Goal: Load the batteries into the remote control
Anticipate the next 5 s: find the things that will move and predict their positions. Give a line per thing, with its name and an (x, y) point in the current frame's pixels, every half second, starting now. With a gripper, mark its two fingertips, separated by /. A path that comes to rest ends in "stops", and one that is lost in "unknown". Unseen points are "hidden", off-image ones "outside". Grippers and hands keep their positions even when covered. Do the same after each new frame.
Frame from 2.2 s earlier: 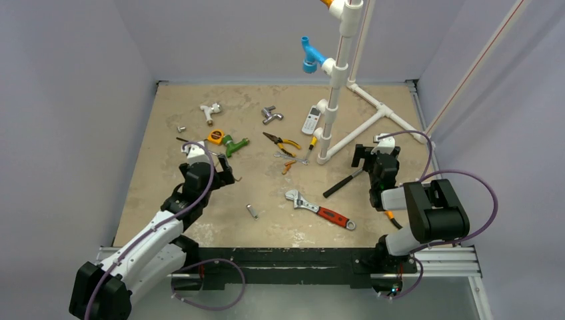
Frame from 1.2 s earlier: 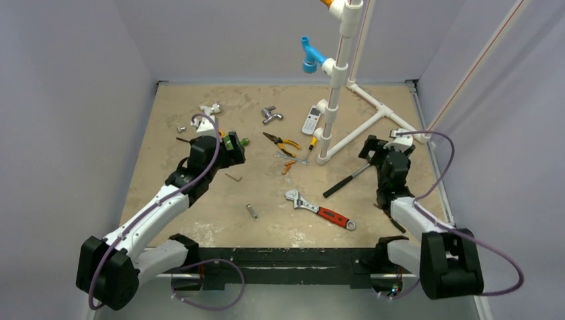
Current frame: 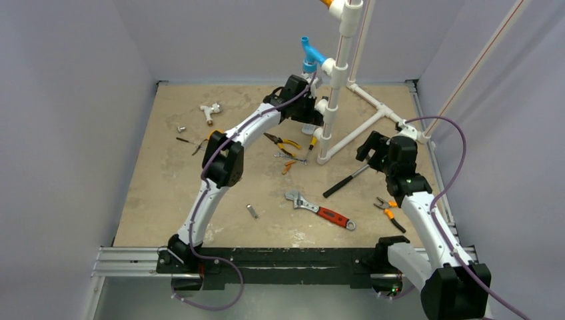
white remote control: (312, 120) (312, 120) (312, 120) (312, 120) (312, 119) (306, 119) (294, 123) (284, 132) (271, 148) (262, 167) (265, 180)
robot's left gripper: (309, 120)/(328, 124) (306, 120)/(325, 120) (303, 125)/(320, 124) (304, 131)/(316, 130) (306, 132)/(312, 131) (298, 129)/(302, 128) (286, 130)/(290, 130) (276, 134)/(279, 134) (260, 154)/(263, 154) (253, 178)/(256, 178) (258, 194)/(259, 194)
robot's right gripper: (359, 148)/(380, 157) (356, 150)/(377, 158) (353, 150)/(373, 158) (350, 151)/(370, 160) (350, 151)/(370, 160) (350, 152)/(369, 161) (350, 152)/(369, 160) stops

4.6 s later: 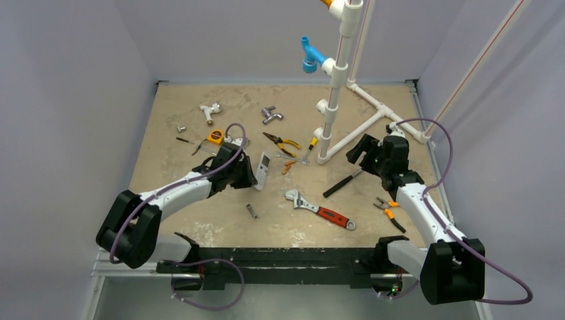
white remote control: (261, 171) (267, 182) (268, 182) (268, 182) (268, 182) (268, 182) (265, 181) (259, 175) (254, 167) (252, 162) (253, 161)
robot's left gripper: (253, 182)/(256, 182) (257, 195)/(258, 194) (250, 177)/(269, 178) (258, 176)/(280, 181) (260, 176)/(279, 183) (265, 175)/(276, 180) (265, 177)/(269, 180) (258, 179)/(262, 181) (254, 160)/(258, 160) (254, 154)/(257, 153) (255, 154)/(257, 153)
robot's right gripper: (348, 153)/(365, 162) (348, 154)/(365, 163) (348, 156)/(366, 165) (348, 157)/(367, 166) (348, 158)/(366, 167) (350, 160)/(364, 166) (350, 160)/(364, 166) (351, 158)/(365, 165) (328, 163)/(346, 164) (271, 183)/(297, 172) (254, 168)/(278, 162)

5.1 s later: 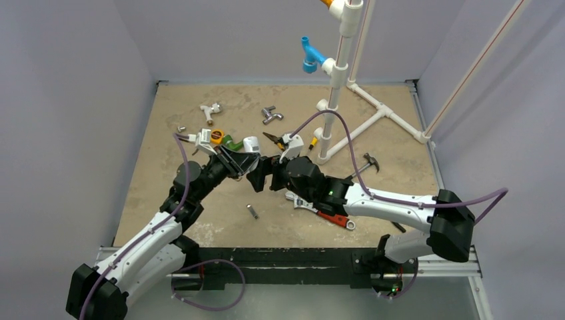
white remote control: (253, 161) (254, 161) (257, 163) (259, 164) (260, 165) (260, 170) (261, 174) stops
white battery cover: hidden hidden hidden (264, 176) (264, 177) (264, 182) (265, 187) stops
robot's left gripper: (256, 153)/(258, 153) (257, 153)/(259, 153) (258, 154)/(263, 153) (259, 155)/(263, 154) (261, 155)/(263, 155) (262, 159)/(264, 159) (262, 163)/(264, 163) (266, 165)/(267, 165) stops
robot's right gripper: (248, 174)/(271, 167) (250, 177)/(260, 173) (254, 178)/(264, 172) (255, 183)/(265, 176) (255, 184)/(268, 175) (265, 183)/(275, 162) (278, 203)/(278, 187) (272, 207)/(270, 196) (267, 201)/(266, 191) stops

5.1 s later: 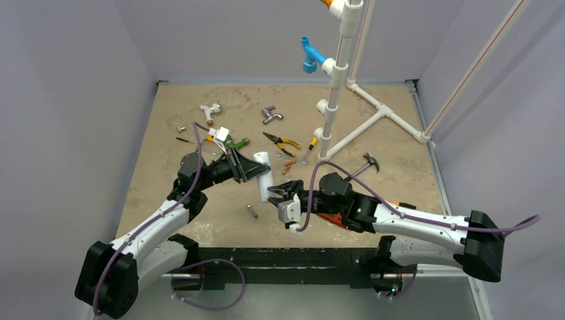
robot's right gripper: (268, 197)/(267, 188) (269, 197)/(269, 188) (272, 198)/(272, 190) (275, 200)/(274, 190) (275, 203)/(275, 187) (269, 207)/(274, 180) (253, 192)/(273, 173) (264, 200)/(283, 189) (267, 199)/(279, 192) (268, 197)/(277, 193) (272, 195)/(279, 191)

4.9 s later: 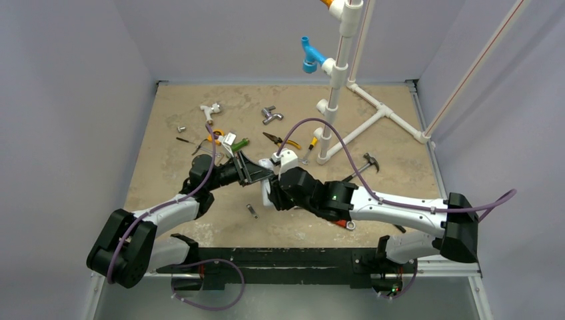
white remote control: (267, 183) (262, 185) (245, 186) (241, 187) (241, 187) (241, 187) (241, 187) (241, 187) (243, 186) (246, 182) (252, 175)
white battery cover: hidden (280, 180) hidden hidden (275, 204) stops
orange battery: hidden hidden hidden hidden hidden hidden hidden hidden (283, 180) (282, 187) (282, 200)
robot's left gripper: (272, 172)/(273, 172) (267, 175)/(269, 174) (242, 175)/(245, 174) (239, 177)/(242, 176) (238, 177)/(242, 175) (239, 177)/(242, 175) (239, 177)/(242, 176) (239, 178)/(243, 177) (241, 177)/(244, 175) (245, 173)/(249, 172) (256, 164)/(258, 164)
robot's right gripper: (271, 196)/(277, 192) (279, 190)/(285, 187) (276, 199)/(283, 195) (268, 206)/(279, 200) (274, 171)/(286, 167) (281, 173)/(289, 172) (281, 170)/(289, 169) (287, 172)/(288, 172) (286, 184)/(287, 184) (284, 190)/(285, 189) (285, 210)/(285, 208)

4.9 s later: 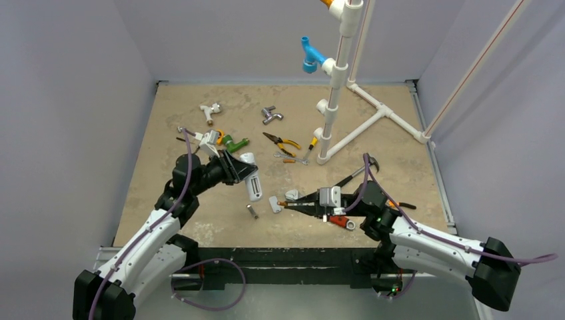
white remote control: (252, 176) (254, 172) (256, 168) (258, 164) (255, 165) (252, 166) stops
orange battery: (282, 203) (280, 190) (277, 177) (274, 164) (271, 163) (264, 163) (257, 164) (256, 167) (256, 169) stops
robot's left gripper: (253, 166)/(256, 166) (259, 162)/(261, 164) (259, 157)/(260, 158) (260, 153)/(261, 154) (259, 153)/(260, 155) (250, 153)/(251, 152) (249, 157)/(251, 155) stops
robot's right gripper: (284, 205)/(284, 203) (285, 212)/(285, 210) (278, 177)/(279, 176) (274, 169)/(275, 168) (275, 169)/(277, 168) (270, 169)/(271, 168) (258, 170)/(259, 169) (258, 174)/(259, 173) stops

